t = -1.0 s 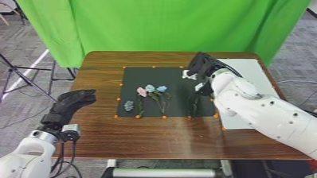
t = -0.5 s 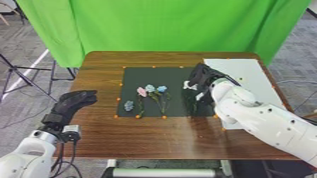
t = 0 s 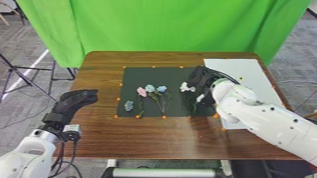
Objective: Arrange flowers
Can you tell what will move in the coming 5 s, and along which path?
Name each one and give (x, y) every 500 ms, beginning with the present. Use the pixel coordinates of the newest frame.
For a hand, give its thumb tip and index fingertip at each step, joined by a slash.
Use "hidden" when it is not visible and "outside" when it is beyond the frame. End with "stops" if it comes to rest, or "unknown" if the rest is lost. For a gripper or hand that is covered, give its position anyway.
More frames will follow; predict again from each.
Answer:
small white stemless flower: (241, 79) hidden hidden (241, 79) (241, 79) (239, 74) (228, 78) (211, 90) (203, 97) (201, 100) (200, 103)
right robot hand: (194, 87)/(187, 86) (202, 74)/(197, 70) (214, 67)/(211, 62) (243, 78)/(238, 80) (243, 83)/(238, 85) (241, 76)/(236, 77) (230, 78)/(225, 78) (215, 89)/(209, 89) (209, 92)/(203, 92) (211, 89)/(205, 90) (217, 82)/(211, 79)

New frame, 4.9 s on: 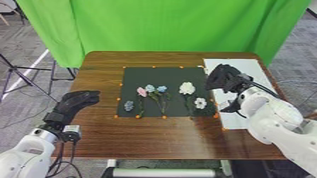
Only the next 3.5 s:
left robot hand: (99, 99)/(100, 92) (94, 90)/(95, 85) (93, 87)/(92, 80) (93, 87)/(91, 79) (95, 93)/(93, 83) (98, 98)/(96, 87) (91, 89)/(86, 78) (90, 88)/(76, 71)
right robot hand: (212, 88)/(206, 89) (236, 59)/(233, 42) (264, 65)/(247, 48) (280, 69)/(253, 55) (275, 71)/(246, 63) (271, 73)/(239, 72) (280, 77)/(248, 68) (284, 78)/(253, 69)

